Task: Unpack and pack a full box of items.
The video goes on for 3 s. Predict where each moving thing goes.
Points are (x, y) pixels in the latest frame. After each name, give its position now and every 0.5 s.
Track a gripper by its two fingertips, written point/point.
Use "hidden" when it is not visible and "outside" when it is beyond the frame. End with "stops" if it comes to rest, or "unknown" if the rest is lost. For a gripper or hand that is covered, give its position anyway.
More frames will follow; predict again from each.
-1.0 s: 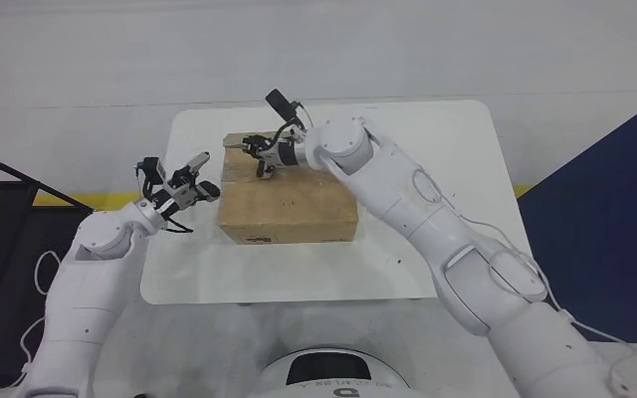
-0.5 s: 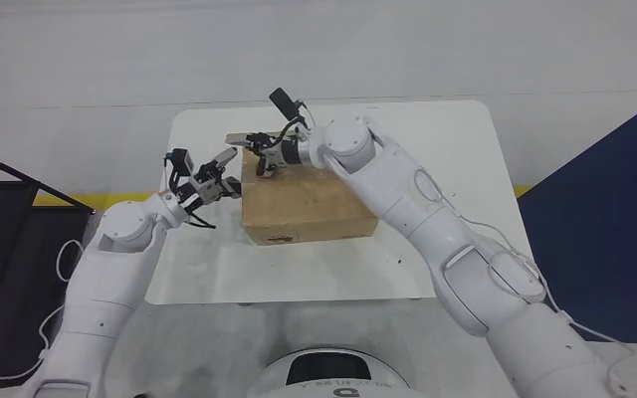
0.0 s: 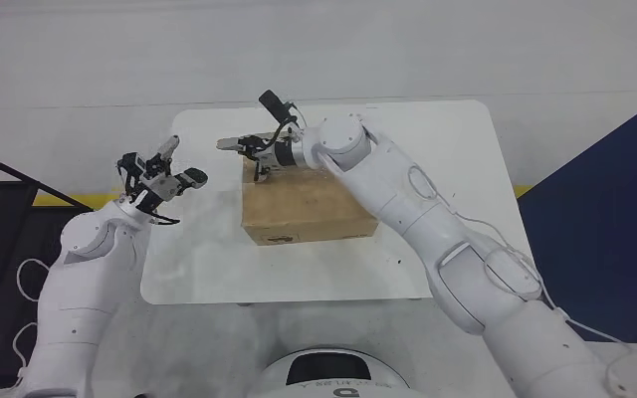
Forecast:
brown cardboard box: (310, 185) (310, 185) (310, 185) (310, 185) (308, 185) (301, 185) (295, 185)
robot's left gripper: (204, 173)/(175, 136) (183, 170)/(142, 134) (180, 163)/(139, 125) stops
robot's right gripper: (215, 143)/(254, 171) (192, 142)/(234, 171) (248, 111)/(261, 141) (409, 111)/(383, 138) (377, 147)/(361, 183) (420, 159)/(391, 185) (398, 160)/(374, 190)

